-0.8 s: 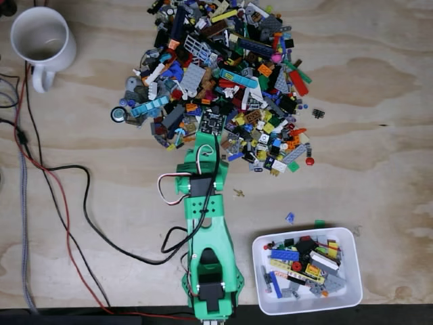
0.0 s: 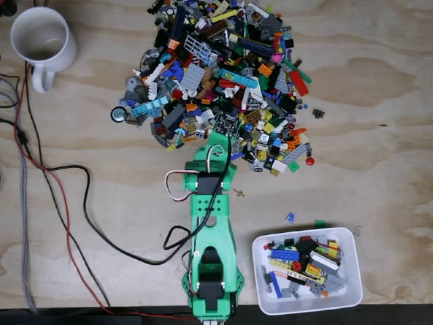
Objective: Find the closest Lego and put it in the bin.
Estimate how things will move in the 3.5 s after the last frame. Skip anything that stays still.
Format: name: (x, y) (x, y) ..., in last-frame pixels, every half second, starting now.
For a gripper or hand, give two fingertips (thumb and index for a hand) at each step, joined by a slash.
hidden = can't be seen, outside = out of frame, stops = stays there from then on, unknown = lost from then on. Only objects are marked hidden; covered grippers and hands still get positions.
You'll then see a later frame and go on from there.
human hand: outside (45, 301)/(7, 277) (40, 298)/(3, 272) (44, 290)/(6, 268) outside outside outside outside
gripper: (213, 159)/(207, 168) (189, 136)/(180, 141) (173, 128)/(164, 134) (171, 128)/(166, 132) (171, 129)/(167, 133) (224, 140)/(219, 143) (300, 228)/(293, 228) (312, 262)/(299, 259)

